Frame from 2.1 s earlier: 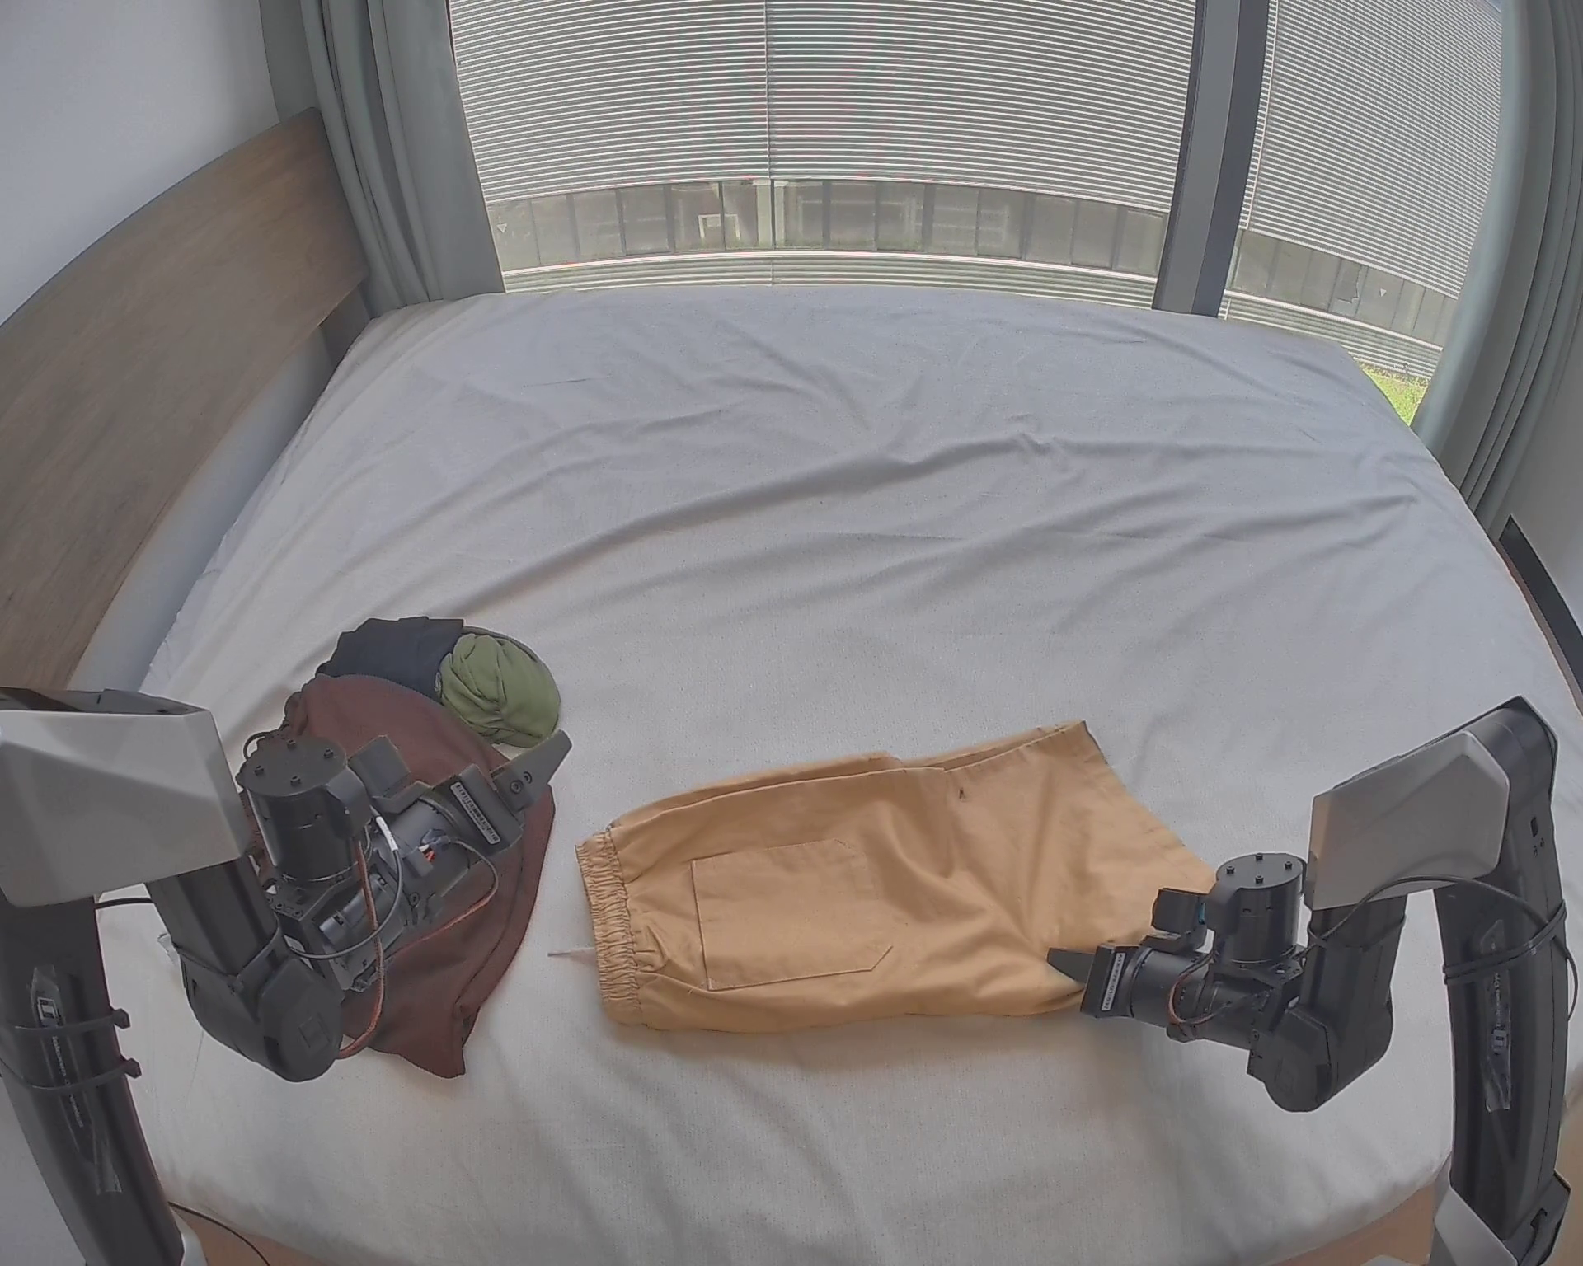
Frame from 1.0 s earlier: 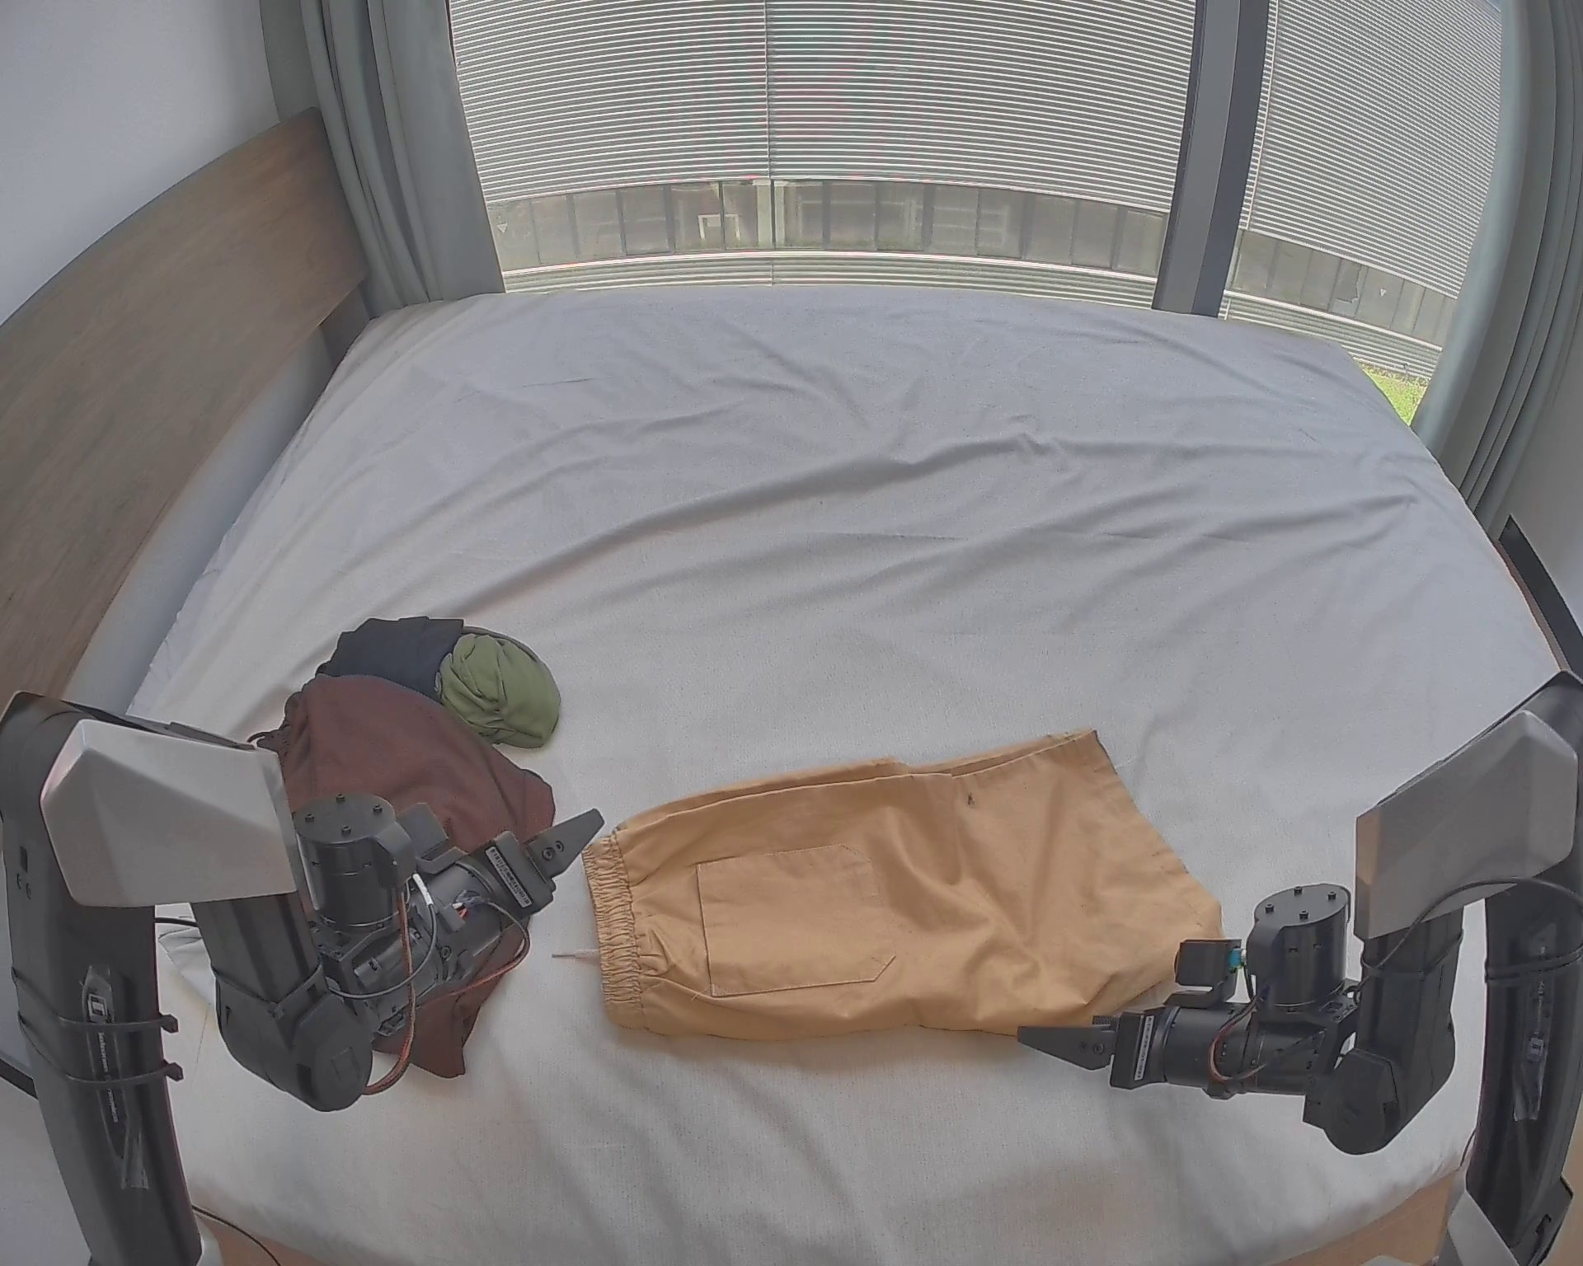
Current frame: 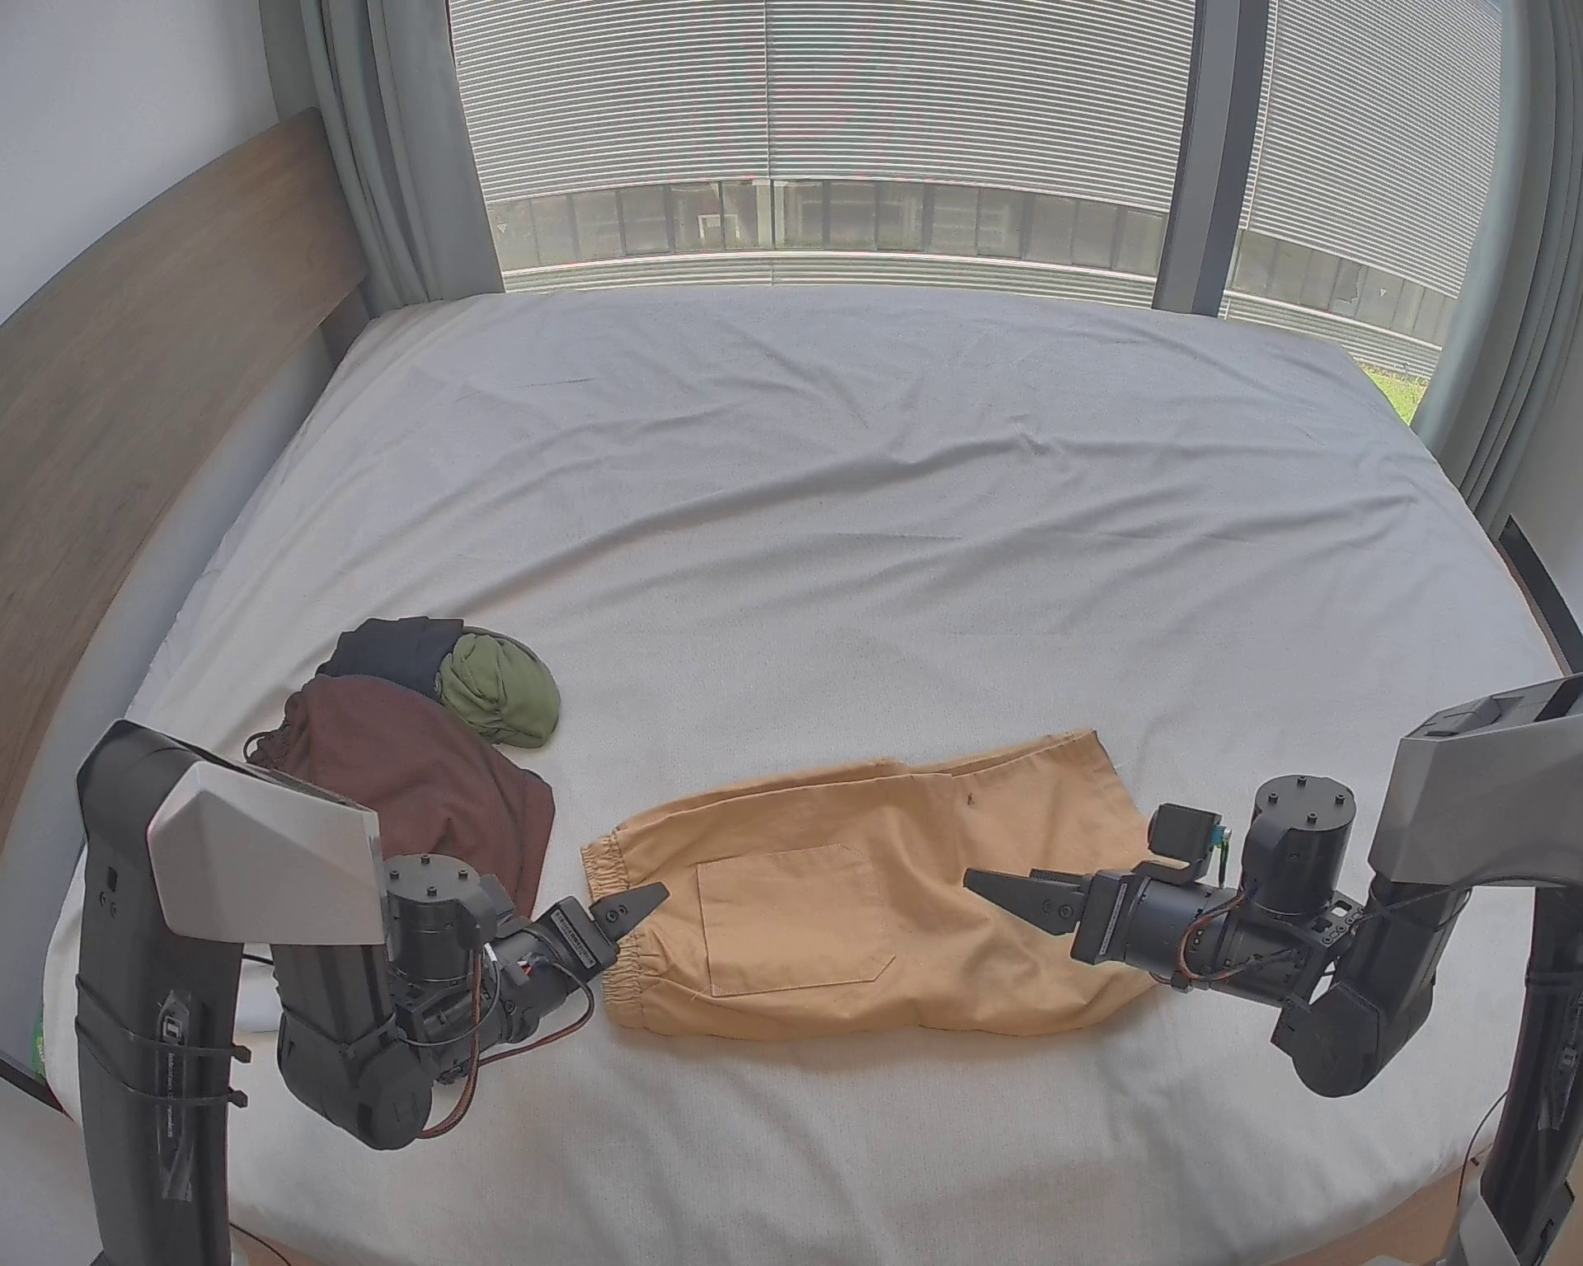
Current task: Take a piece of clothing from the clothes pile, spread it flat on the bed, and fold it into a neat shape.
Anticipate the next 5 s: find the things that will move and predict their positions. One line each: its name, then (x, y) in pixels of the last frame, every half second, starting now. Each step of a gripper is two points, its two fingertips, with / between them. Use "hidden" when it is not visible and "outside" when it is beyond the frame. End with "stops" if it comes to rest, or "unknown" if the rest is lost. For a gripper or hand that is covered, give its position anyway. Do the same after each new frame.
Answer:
tan shorts: (910, 900) (910, 900) (910, 900) (910, 900) (910, 900) (908, 900) (892, 899) (836, 895) (801, 898) (833, 896) (864, 894)
robot's left gripper: (591, 941)/(660, 889) (602, 966)/(671, 910) (616, 993)/(690, 940) (642, 954)/(708, 893) (641, 932)/(704, 869) (659, 918)/(681, 897) (629, 910)/(638, 904) (561, 890)/(569, 883) (524, 879)/(532, 873) (578, 864)/(588, 858) (699, 830)/(710, 825)

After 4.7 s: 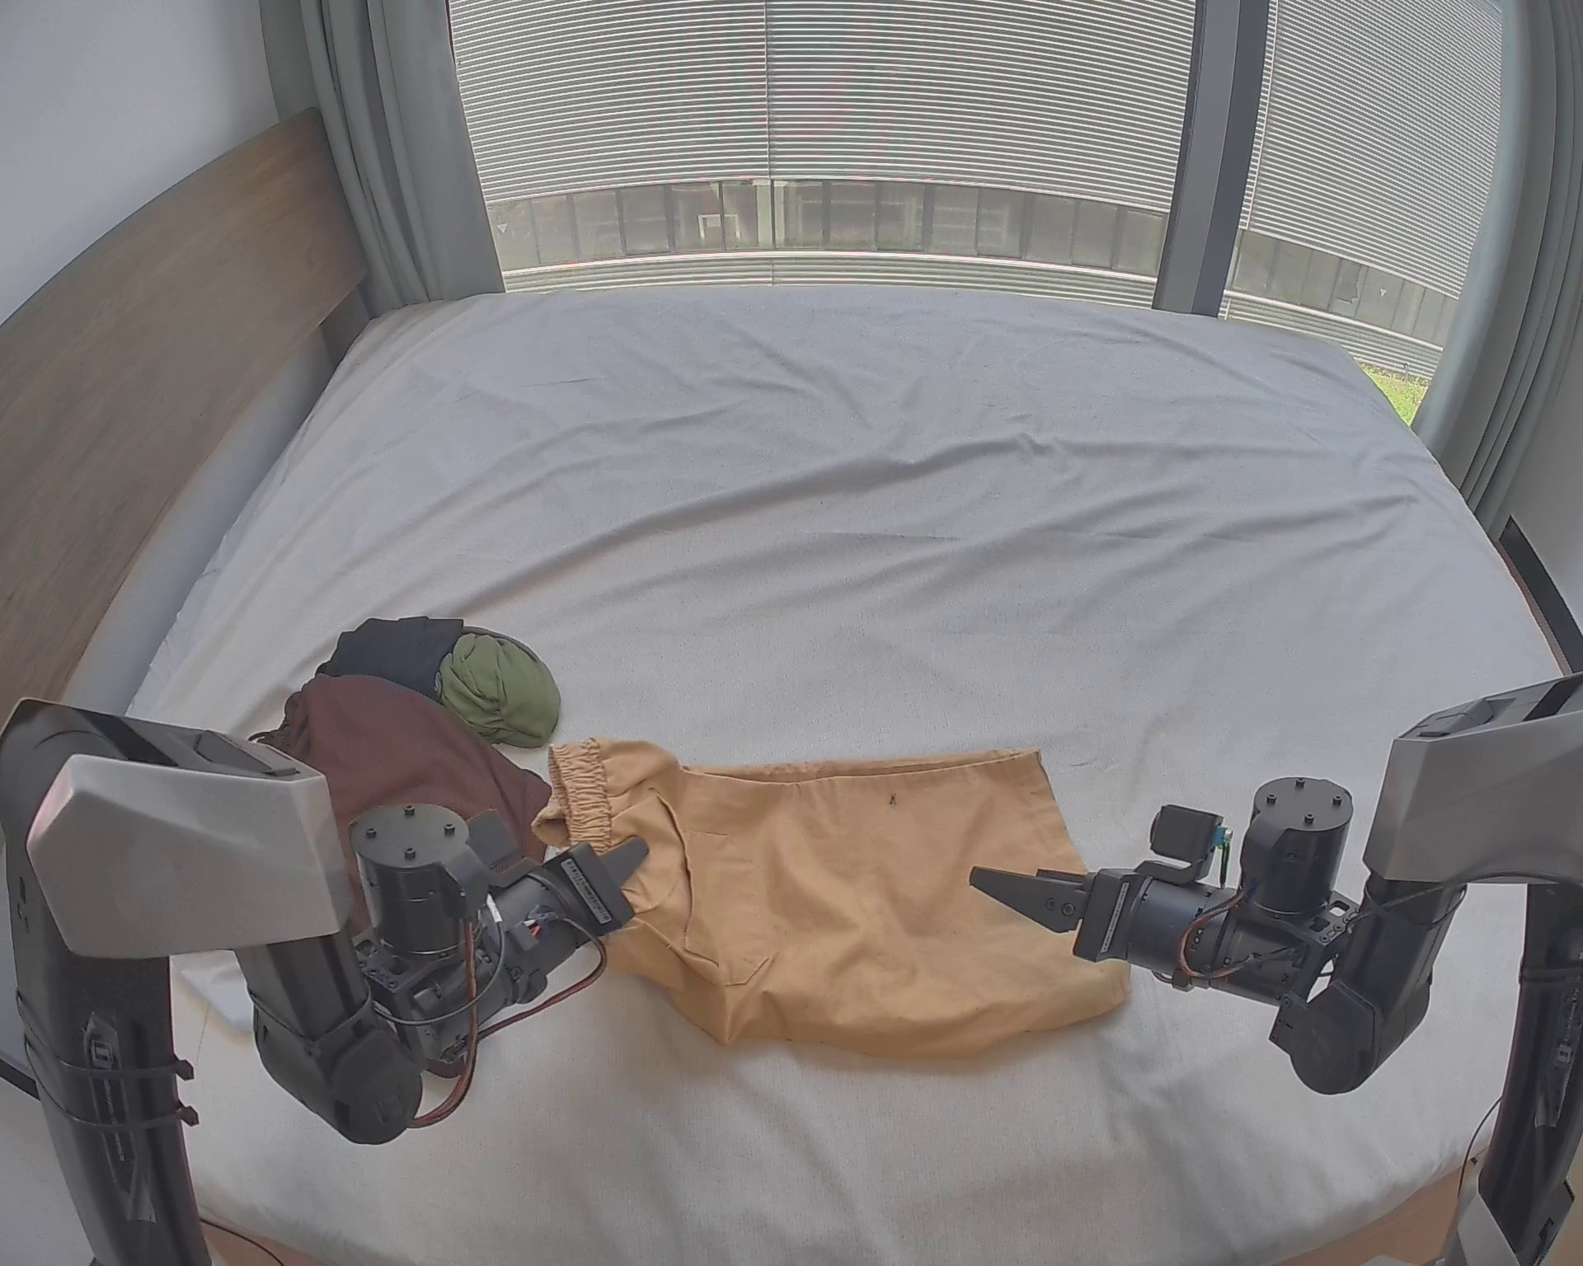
tan shorts: (846, 895) (876, 893) (906, 891) (927, 891) (936, 896) (942, 899) (951, 904) stops
robot's left gripper: (630, 849)/(641, 844) (734, 818)/(745, 813) (809, 834)/(819, 829) (878, 826)/(889, 821) (928, 843)/(939, 837) (961, 860)/(973, 855) (931, 865)/(1025, 823) (888, 872)/(979, 821) (821, 866)/(899, 785) (680, 850)/(760, 799) (579, 869)/(655, 830)
robot's right gripper: (978, 868)/(1042, 869) (984, 858)/(1047, 860) (1022, 803)/(1082, 812) (1042, 779)/(1100, 791) (1062, 752)/(1118, 767) (1067, 745)/(1123, 761) (1068, 741)/(1124, 757) (1063, 749)/(1120, 765) (1058, 760)/(1115, 775) (1054, 770)/(1111, 784) (1054, 790)/(1113, 803)

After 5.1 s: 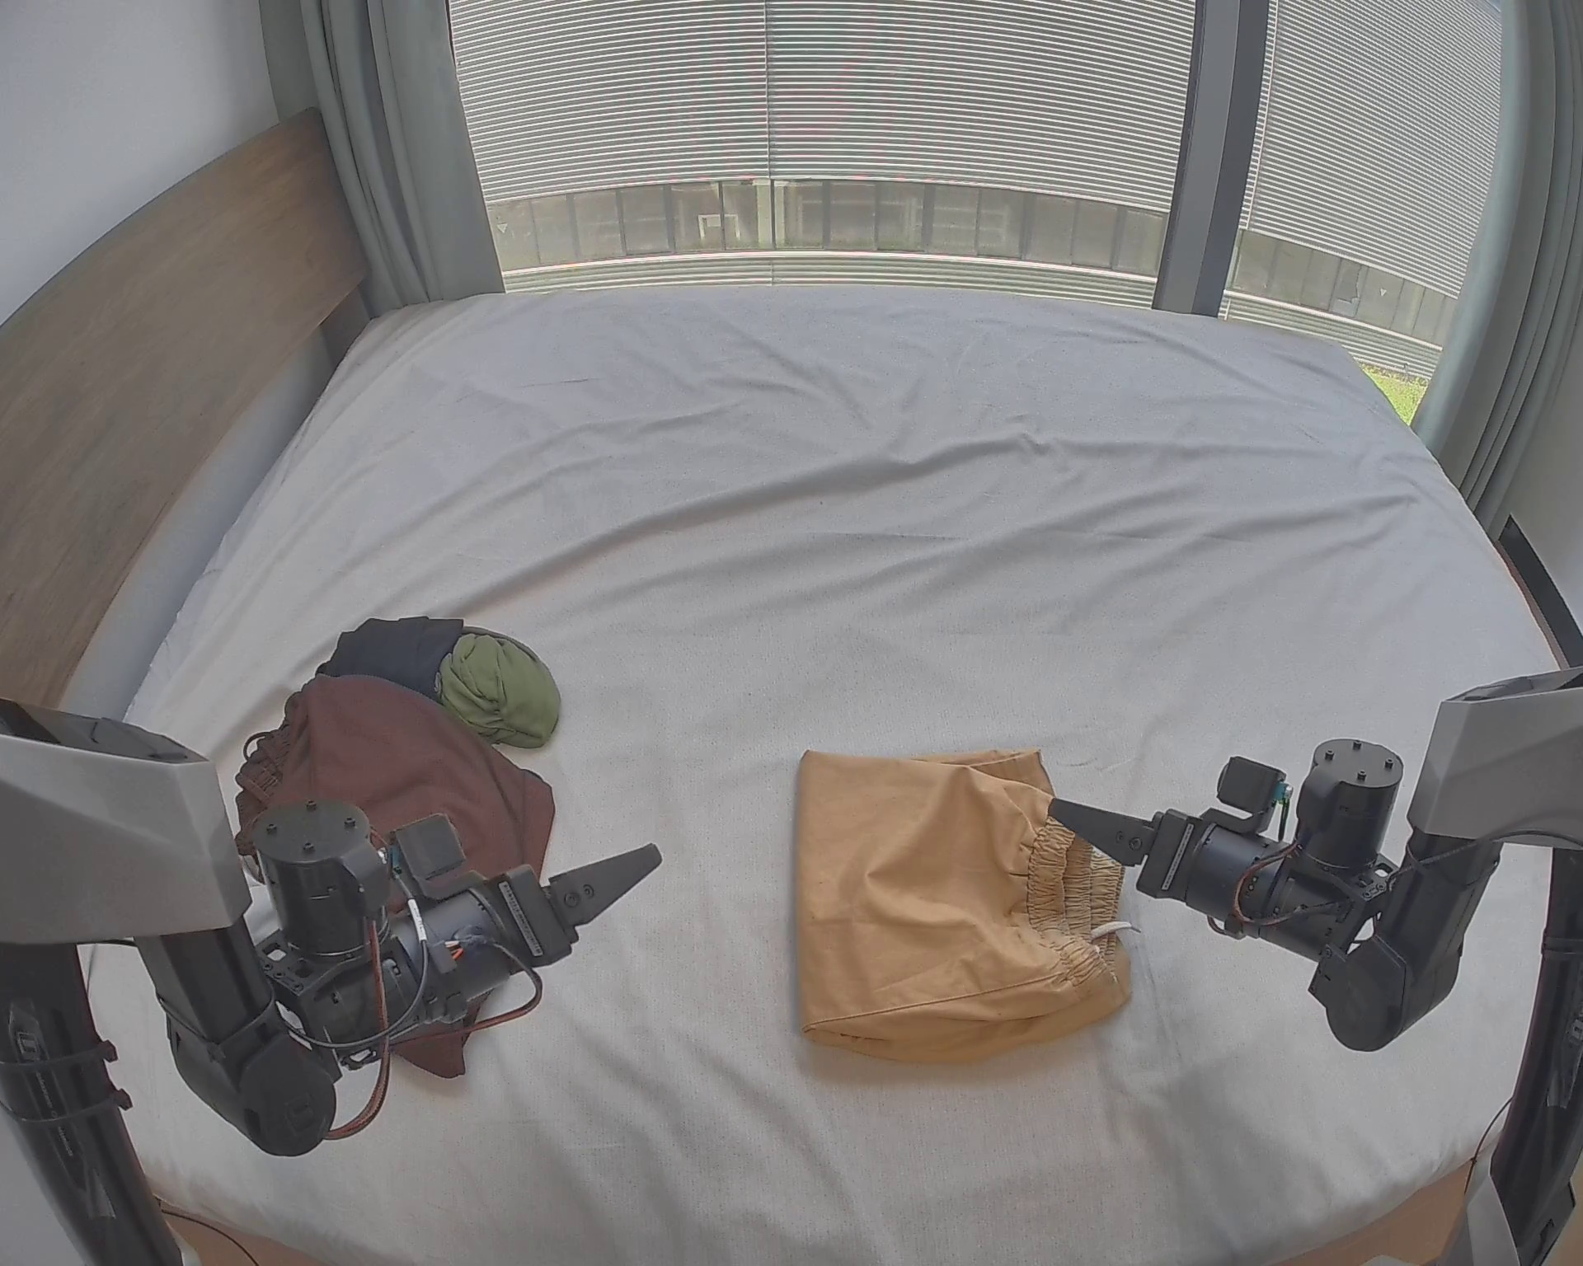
tan shorts: (955, 907) (955, 907) (955, 907) (955, 907) (953, 907) (951, 907) (945, 905) (933, 881) (919, 845) (904, 808) (881, 761)
robot's left gripper: (575, 880)/(652, 850) (531, 893)/(620, 899) (503, 877)/(603, 904) (510, 894)/(609, 921) stops
robot's right gripper: (1056, 799)/(1115, 812) (1066, 859)/(1131, 861) (1070, 931)/(1138, 933) (1044, 947)/(1110, 961) (995, 947)/(1061, 969) (994, 930)/(1058, 953) (992, 942)/(1037, 957) (999, 929)/(1015, 933) (984, 871)/(998, 875) (953, 776)/(965, 780) (924, 666)/(935, 674)

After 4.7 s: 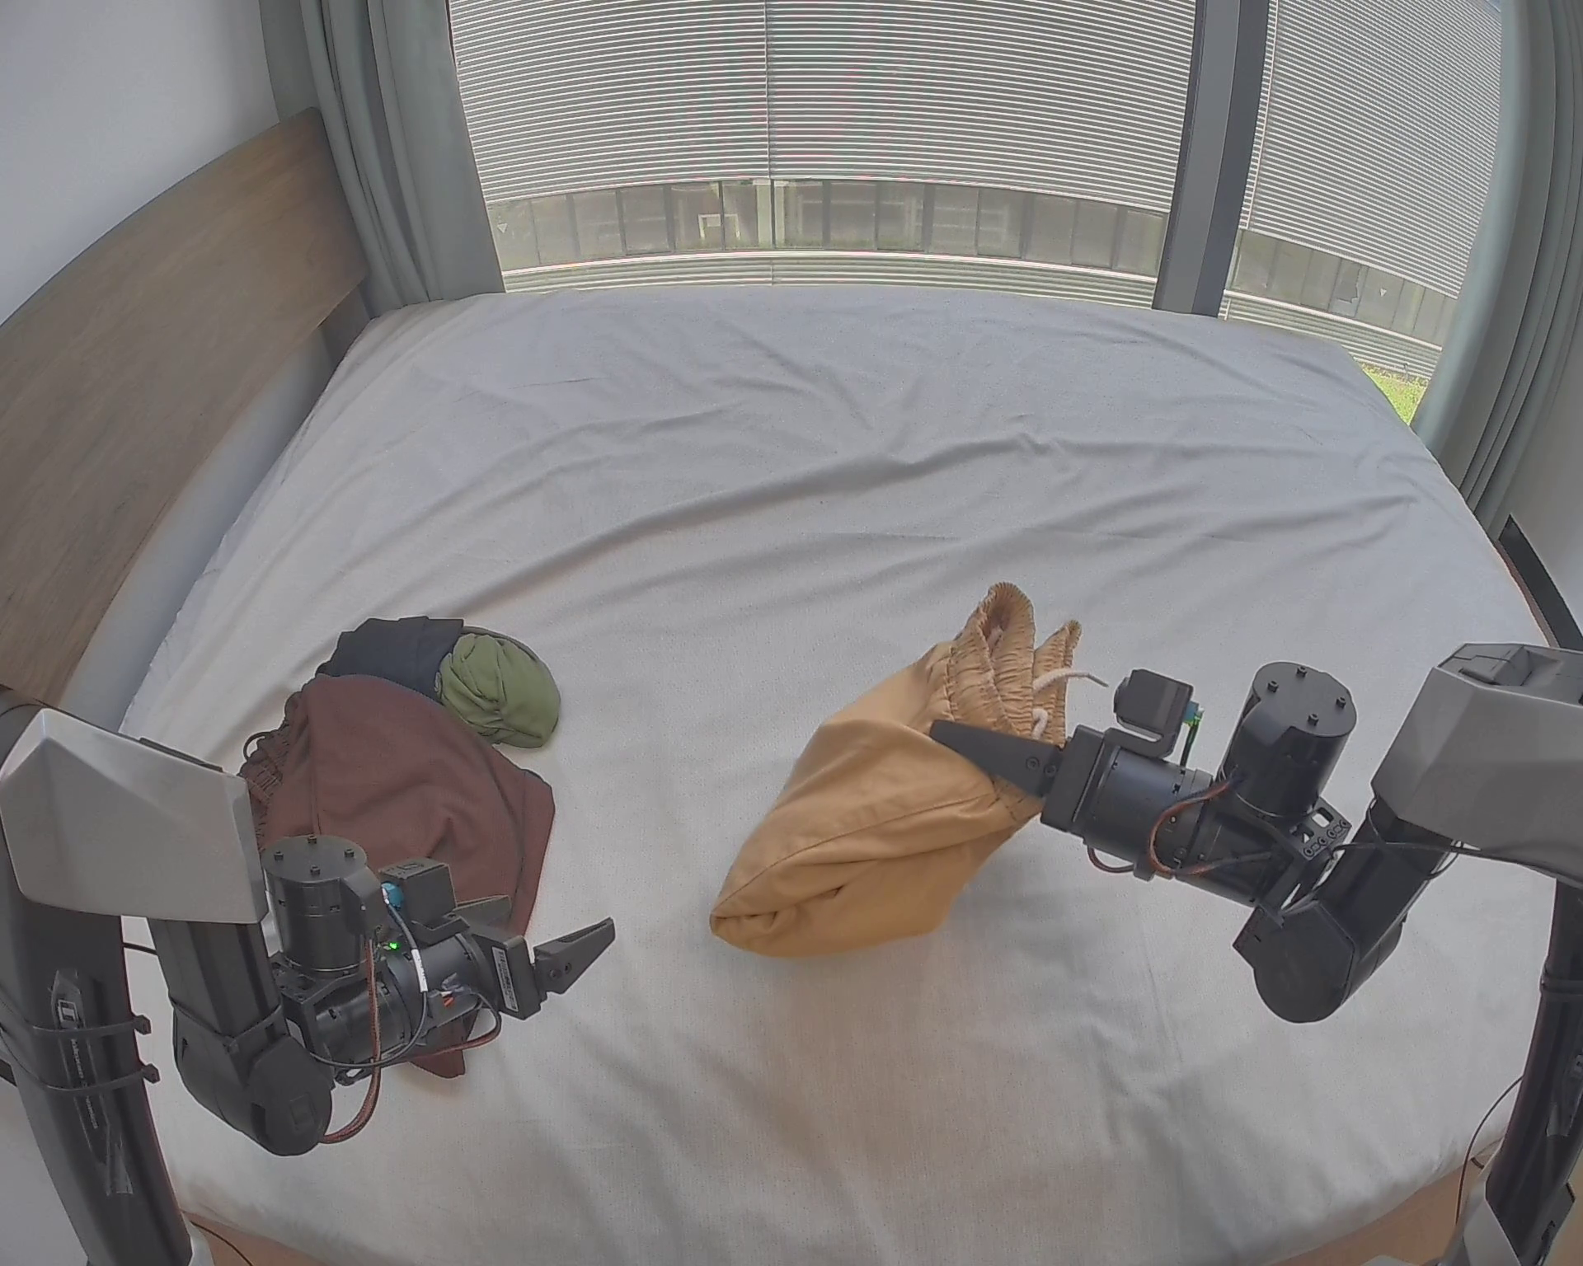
tan shorts: (898, 794) (870, 739) (842, 684) (818, 627) (825, 660) (839, 715) (850, 731) stops
robot's right gripper: (939, 725)/(950, 731) (909, 628)/(921, 638) (874, 589)/(887, 600) (859, 558)/(872, 570) (836, 529)/(849, 541) (891, 691)/(904, 700) (910, 748)/(924, 758) (945, 701)/(991, 736) (953, 608)/(998, 647) (886, 672)/(936, 703) (907, 738)/(961, 759)

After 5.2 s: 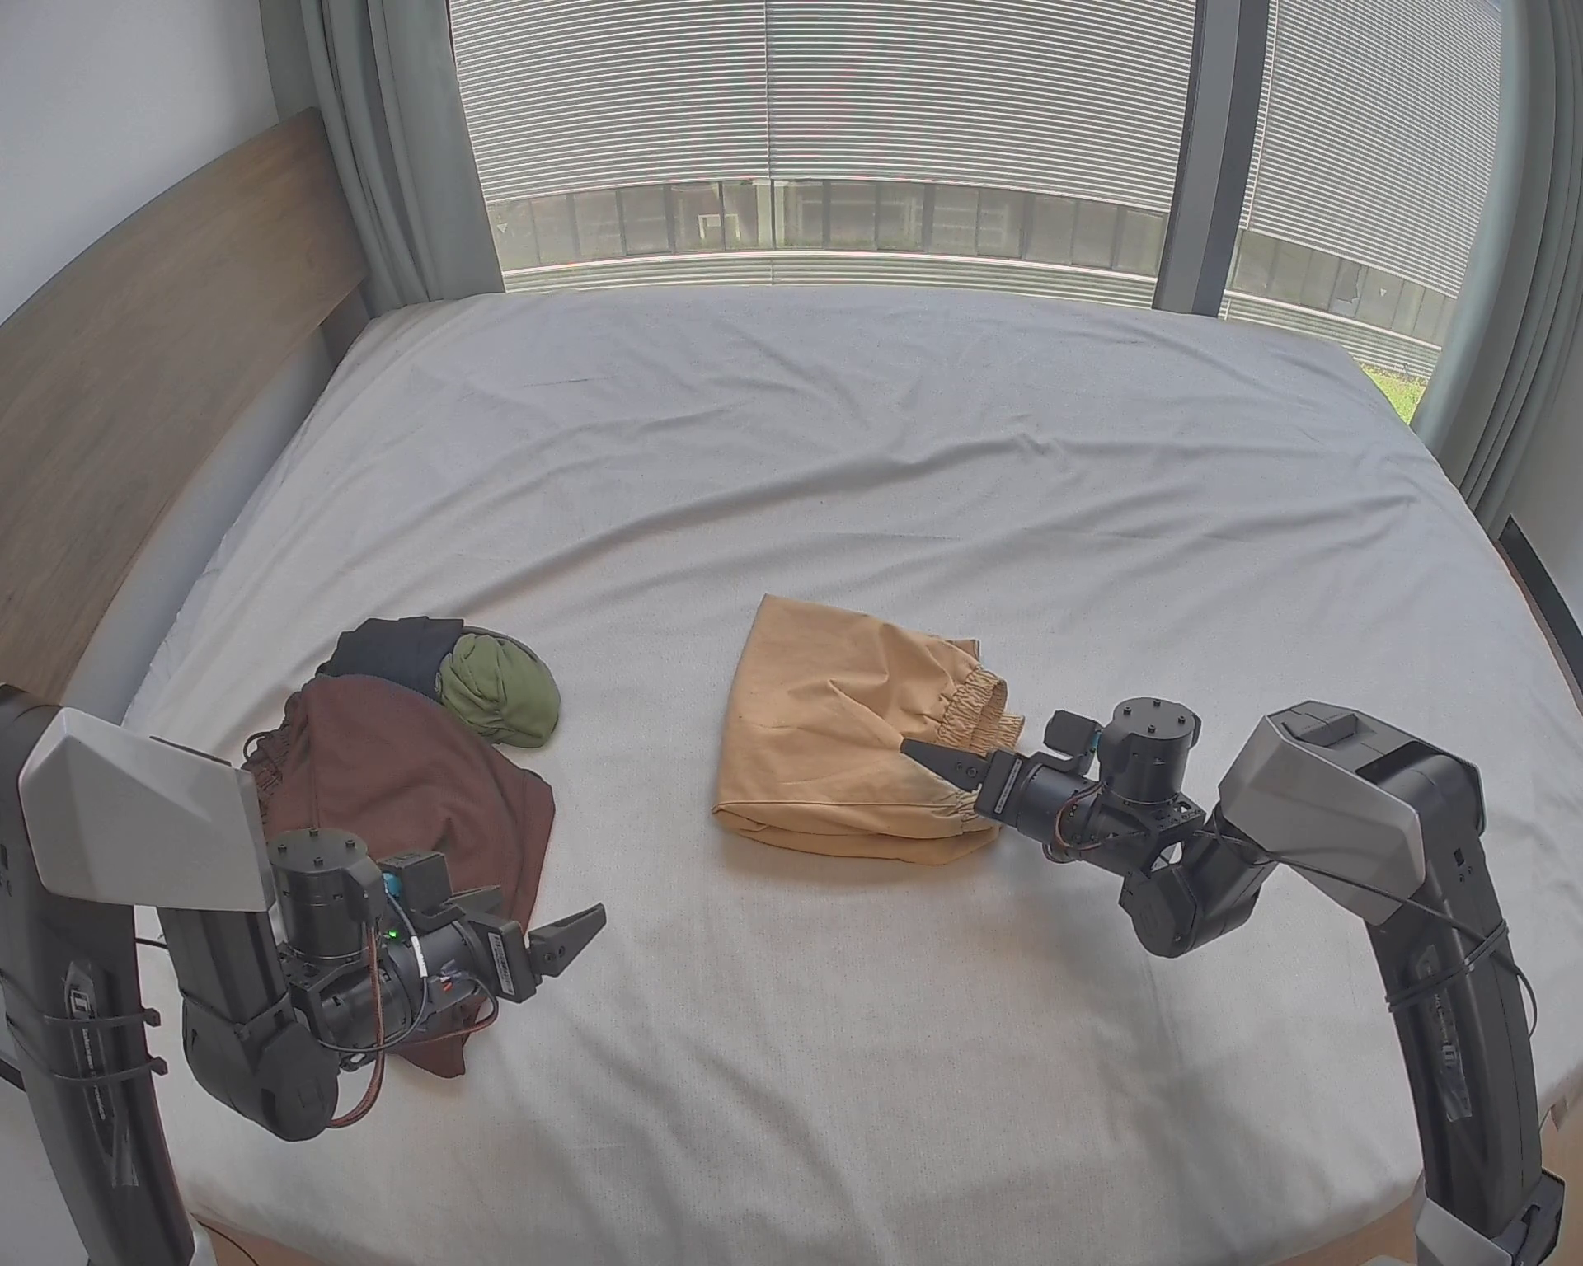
robot's left gripper: (502, 889)/(599, 911) (487, 767)/(585, 777) (439, 695)/(544, 722) (365, 728)/(472, 783) (300, 742)/(413, 813) (248, 748)/(357, 830) (180, 951)/(279, 1068) (109, 1034)/(205, 1164) (86, 1053)/(196, 1134) (68, 1057)/(182, 1122) (68, 1057)/(180, 1121)
robot's right gripper: (912, 742)/(966, 764) (967, 683)/(1021, 703) (1125, 707)/(1181, 697) (1323, 751)/(1351, 706) (1441, 820)/(1447, 749) (1522, 881)/(1513, 784) (1553, 1030)/(1553, 903) (1524, 1088)/(1565, 973) (1529, 1019)/outside (1506, 1047)/(1581, 982) (1519, 1029)/outside

